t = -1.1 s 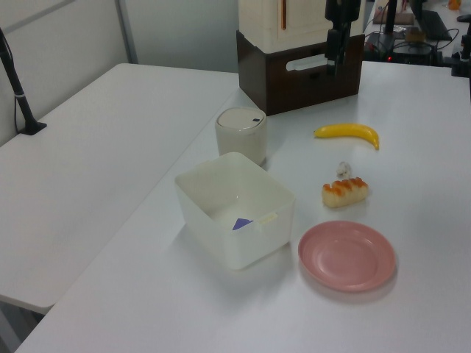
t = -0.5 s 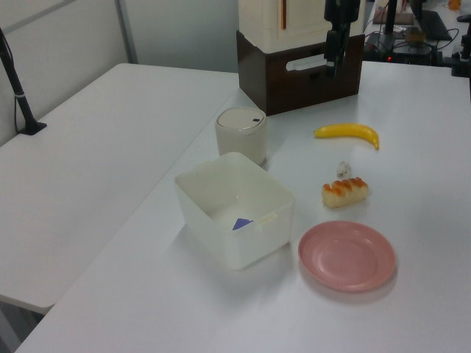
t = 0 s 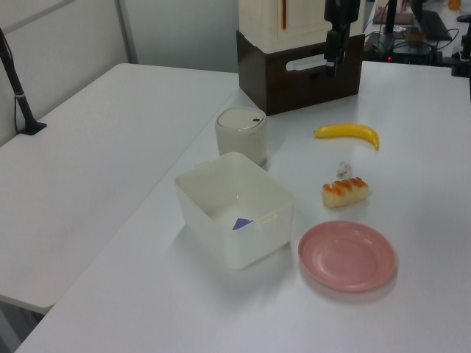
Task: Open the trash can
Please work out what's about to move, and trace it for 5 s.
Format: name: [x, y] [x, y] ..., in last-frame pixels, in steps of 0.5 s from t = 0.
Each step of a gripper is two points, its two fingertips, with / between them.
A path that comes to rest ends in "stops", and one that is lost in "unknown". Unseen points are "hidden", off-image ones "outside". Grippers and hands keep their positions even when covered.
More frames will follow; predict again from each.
gripper: [337, 64]/[329, 75] [337, 65]/[329, 76] [337, 66]/[329, 77] [337, 66]/[329, 77] [337, 67]/[329, 78] [335, 73]/[330, 80] [327, 88]/[327, 88] [295, 98]/[295, 98] [272, 107]/[272, 107] [259, 101]/[259, 101] [254, 113]/[254, 113]

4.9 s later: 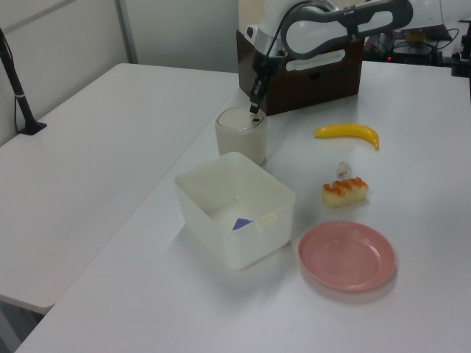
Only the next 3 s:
gripper: [254, 111]/[254, 111] [253, 115]/[253, 116] [257, 89]/[257, 89] [293, 84]/[292, 86] [314, 74]/[308, 85] [325, 64]/[316, 76] [327, 60]/[316, 73]

